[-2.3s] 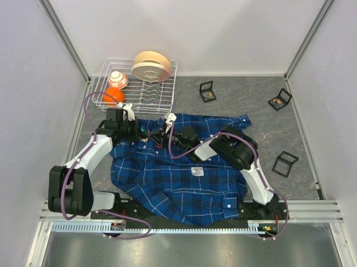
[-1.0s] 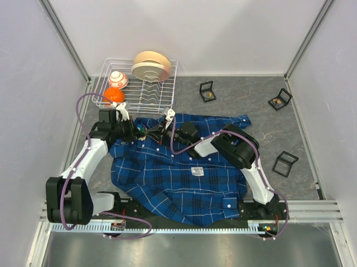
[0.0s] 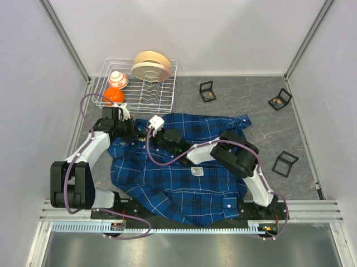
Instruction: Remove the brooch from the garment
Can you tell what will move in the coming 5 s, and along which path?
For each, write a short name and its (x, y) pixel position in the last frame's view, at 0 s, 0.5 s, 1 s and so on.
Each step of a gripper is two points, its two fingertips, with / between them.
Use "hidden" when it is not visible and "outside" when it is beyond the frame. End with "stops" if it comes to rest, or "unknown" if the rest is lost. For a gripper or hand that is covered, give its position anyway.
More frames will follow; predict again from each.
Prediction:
multicoloured flower brooch: (142, 135) (141, 136) (142, 139) (141, 139) (141, 139) (140, 139) (139, 139) (139, 141) (139, 142) stops
left gripper: (141, 137)/(142, 133) (139, 138)/(140, 135) (141, 141)/(141, 137) (140, 140)/(141, 137) (140, 140)/(141, 137) (139, 140)/(140, 137) (139, 141)/(139, 138) (138, 143)/(139, 139) (138, 144)/(139, 140) stops
right gripper: (147, 139)/(146, 134) (143, 139)/(143, 135) (147, 140)/(146, 136) (147, 141)/(147, 137) (146, 142)/(146, 138) (144, 142)/(144, 139) (143, 143)/(143, 139) (140, 145)/(140, 141) (140, 147)/(140, 143) (145, 149)/(145, 143) (160, 138)/(155, 132)

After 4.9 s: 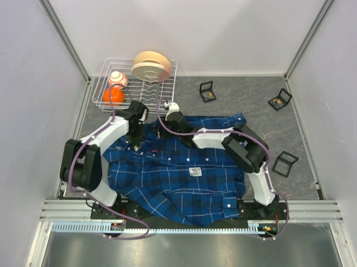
multicoloured flower brooch: (137, 145) (142, 138) (148, 131) (160, 133) (170, 143) (171, 146) (171, 147) (171, 148) (171, 148) (171, 147) (171, 145)
left gripper: (135, 145)/(138, 144) (141, 139)/(143, 137) (148, 133)/(149, 131) (160, 137)/(160, 134) (169, 149)/(169, 147) (171, 152)/(171, 150) (170, 153)/(170, 151) (170, 154)/(170, 152) (170, 155)/(170, 152) (170, 153)/(170, 151) (170, 150)/(170, 148)
right gripper: (158, 139)/(155, 132) (167, 135)/(162, 129) (176, 132)/(170, 126) (183, 139)/(178, 132) (177, 153)/(179, 144) (173, 155)/(177, 147) (171, 153)/(175, 148) (170, 152)/(173, 147) (170, 150)/(172, 145) (172, 149)/(173, 146) (170, 151)/(171, 148)

